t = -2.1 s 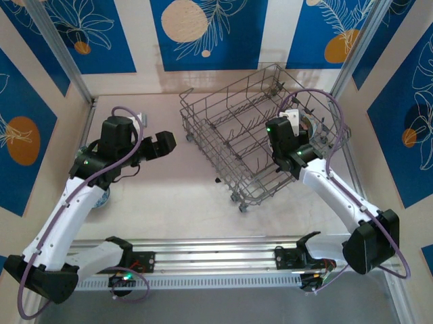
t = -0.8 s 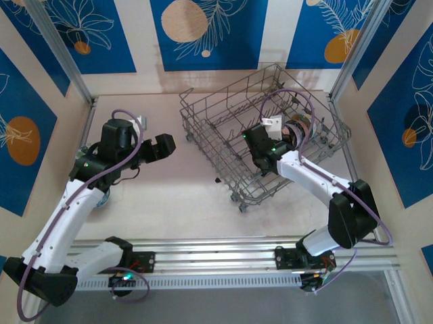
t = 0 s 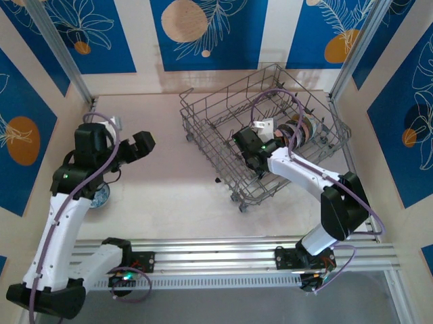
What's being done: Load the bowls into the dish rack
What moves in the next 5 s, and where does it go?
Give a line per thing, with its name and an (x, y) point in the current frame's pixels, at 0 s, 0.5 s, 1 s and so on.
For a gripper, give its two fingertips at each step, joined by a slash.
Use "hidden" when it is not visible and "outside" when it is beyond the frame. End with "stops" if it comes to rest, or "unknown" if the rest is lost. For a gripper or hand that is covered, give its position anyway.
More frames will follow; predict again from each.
blue floral bowl: (96, 194) (96, 194) (96, 194) (96, 194) (96, 194) (96, 194) (96, 194) (96, 194) (96, 194) (99, 194) (113, 190)
robot's left gripper: (130, 149)/(151, 139) (135, 154)/(155, 143) (137, 154)/(157, 143) (138, 155)/(157, 144) (138, 156)/(157, 145) (113, 174)/(132, 157) (99, 196)/(118, 177) (97, 199)/(117, 185) (101, 191)/(115, 182) (108, 188)/(112, 185) (113, 185)/(114, 184)
robot's right gripper: (283, 140)/(283, 140) (281, 142)/(281, 142) (280, 146)/(283, 146) (271, 146)/(278, 145) (266, 144)/(276, 142) (263, 134)/(282, 132) (255, 141)/(273, 137) (255, 137)/(272, 134) (253, 136)/(269, 133) (246, 137)/(263, 133) (244, 139)/(261, 135)

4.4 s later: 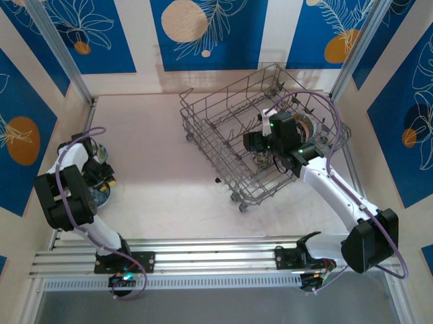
blue floral bowl: (97, 194) (110, 191) (123, 187) (150, 157) (165, 145) (169, 144) (170, 143) (170, 138) (175, 132) (197, 117) (233, 101)
robot's left gripper: (107, 188)/(112, 185) (111, 186)/(112, 185) (129, 175)/(129, 174) (150, 137)/(150, 136) (168, 132)/(168, 132) (168, 131)/(169, 131) (171, 128)/(171, 128) (165, 135)/(173, 118) (157, 128)/(170, 107) (161, 118)/(173, 99) (158, 127)/(175, 113)
robot's right gripper: (247, 137)/(264, 134) (245, 138)/(261, 134) (236, 136)/(253, 130) (200, 144)/(216, 134) (171, 153)/(185, 143) (175, 144)/(187, 140) (178, 137)/(181, 137) (180, 130)/(182, 130) (185, 124)/(186, 124) (206, 123)/(207, 123) (267, 91)/(267, 91)

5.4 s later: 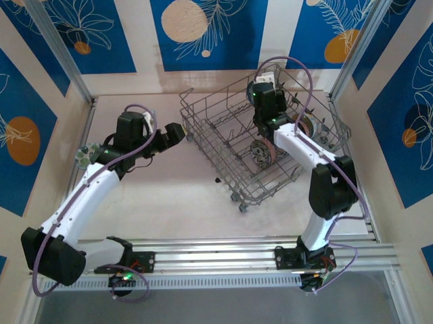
blue floral bowl: (258, 93) hidden hidden hidden hidden hidden hidden hidden (272, 101) stops
robot's left gripper: (164, 143)/(182, 132) (162, 150)/(180, 139) (161, 152)/(178, 141) (163, 153)/(180, 142) (163, 153)/(179, 141) (162, 153)/(179, 141) (161, 153)/(178, 142) (122, 150)/(141, 135) (97, 149)/(120, 137) (98, 150)/(118, 143) (104, 160)/(115, 157)
robot's right gripper: (275, 91)/(276, 91) (277, 81)/(277, 81) (294, 81)/(295, 81) (293, 86)/(294, 86) (285, 88)/(286, 88) (282, 90)/(285, 89) (272, 93)/(284, 88) (269, 95)/(289, 91) (248, 133)/(268, 128) (247, 137)/(268, 133) (245, 138)/(265, 134)

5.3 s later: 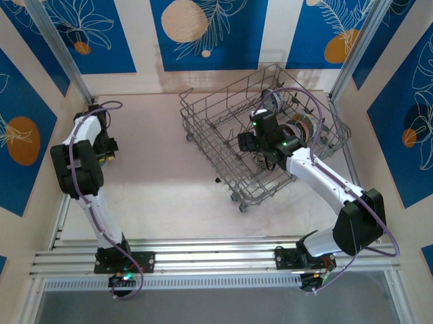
green leaf-patterned bowl: (91, 156) (108, 161) (122, 165) (122, 164) (122, 164) (122, 163) (123, 163) (123, 162) (125, 161) (128, 160) (129, 158)
robot's left gripper: (105, 160)/(109, 159) (118, 164)/(121, 163) (136, 168)/(141, 168) (131, 165)/(142, 164) (115, 169)/(127, 164) (107, 179)/(117, 169) (109, 174)/(115, 168) (109, 174)/(115, 167) (112, 172)/(115, 169) (116, 168)/(116, 167) (117, 168)/(117, 167)
robot's right gripper: (244, 139)/(265, 135) (243, 140)/(264, 136) (245, 144)/(265, 140) (245, 145)/(265, 141) (245, 146)/(265, 142) (244, 147)/(264, 143) (244, 147)/(264, 143) (244, 147)/(264, 144) (244, 147)/(264, 144) (242, 149)/(262, 144) (239, 148)/(258, 143)

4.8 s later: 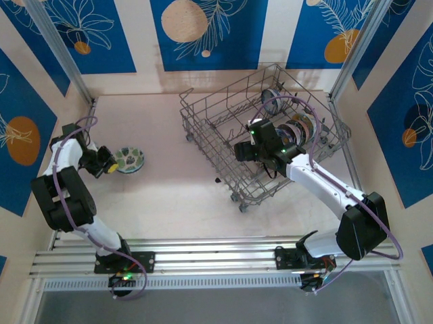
green leaf-patterned bowl: (129, 159) (130, 157) (131, 155) (136, 148) (142, 143) (148, 145) (150, 147) (152, 148) (154, 148) (170, 131) (195, 102)
robot's left gripper: (116, 167)/(116, 167) (117, 165)/(117, 164) (119, 163)/(119, 162) (121, 155)/(122, 154) (130, 154)/(130, 153) (136, 157)/(136, 157) (139, 157)/(139, 157) (140, 160)/(141, 160) (143, 161)/(144, 159) (135, 156)/(145, 144) (130, 149)/(143, 134)
robot's right gripper: (240, 149)/(260, 144) (237, 149)/(257, 144) (233, 146)/(252, 141) (190, 146)/(207, 139) (170, 155)/(185, 151) (164, 150)/(178, 148) (163, 147)/(173, 146) (167, 146)/(170, 146) (171, 147)/(171, 147) (172, 140)/(172, 140) (185, 96)/(185, 96)

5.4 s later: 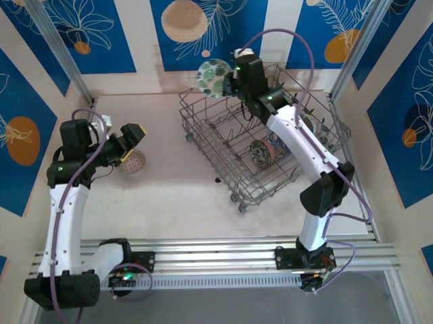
green leaf-patterned bowl: (214, 78) (239, 86) (263, 94) (261, 102) (253, 111) stops
robot's left gripper: (132, 148)/(145, 133) (143, 149)/(156, 133) (146, 149)/(160, 134) (147, 149)/(161, 134) (147, 151)/(161, 136) (147, 151)/(161, 137) (136, 155)/(152, 140) (112, 171)/(127, 154) (117, 176)/(128, 163) (124, 177)/(128, 172) (128, 174)/(129, 174)
robot's right gripper: (231, 77)/(231, 77) (274, 90)/(274, 90) (278, 90)/(278, 90) (272, 95)/(272, 95) (263, 99)/(263, 99) (255, 104)/(258, 103) (251, 108)/(264, 101) (256, 98)/(276, 92) (256, 127)/(276, 123) (256, 131)/(277, 127) (243, 135)/(263, 129)

